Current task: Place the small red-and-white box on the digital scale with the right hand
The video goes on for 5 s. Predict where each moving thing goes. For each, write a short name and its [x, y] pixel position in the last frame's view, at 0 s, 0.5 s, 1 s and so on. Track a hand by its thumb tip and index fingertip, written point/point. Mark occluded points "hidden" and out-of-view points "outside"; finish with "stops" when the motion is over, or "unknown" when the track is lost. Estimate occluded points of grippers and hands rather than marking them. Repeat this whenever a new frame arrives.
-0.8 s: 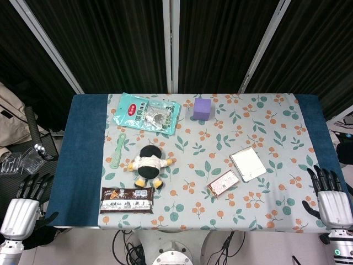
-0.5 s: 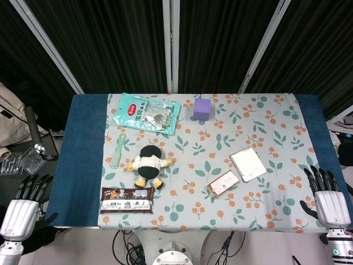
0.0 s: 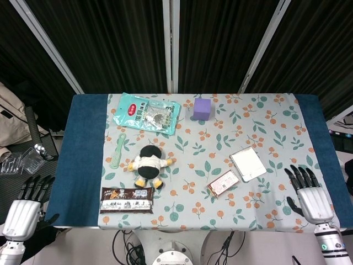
small red-and-white box: [223, 184] [223, 184] [223, 184] [223, 184] [223, 184] [223, 184] [223, 184] [222, 183] [225, 177] [235, 166] [246, 160]
left robot hand: [58, 215]/[55, 178] [57, 216]/[53, 179] [56, 217]/[52, 180] [56, 217]/[51, 180] stops
right robot hand: [288, 198]/[285, 169] [269, 195]/[261, 173] [254, 194]/[242, 175] [253, 193]/[241, 175] [250, 193]/[238, 174] [240, 192]/[225, 169] [225, 194]/[205, 171] [222, 192]/[204, 172] [223, 187]/[210, 169] [232, 175]/[222, 158] [243, 169]/[234, 152]

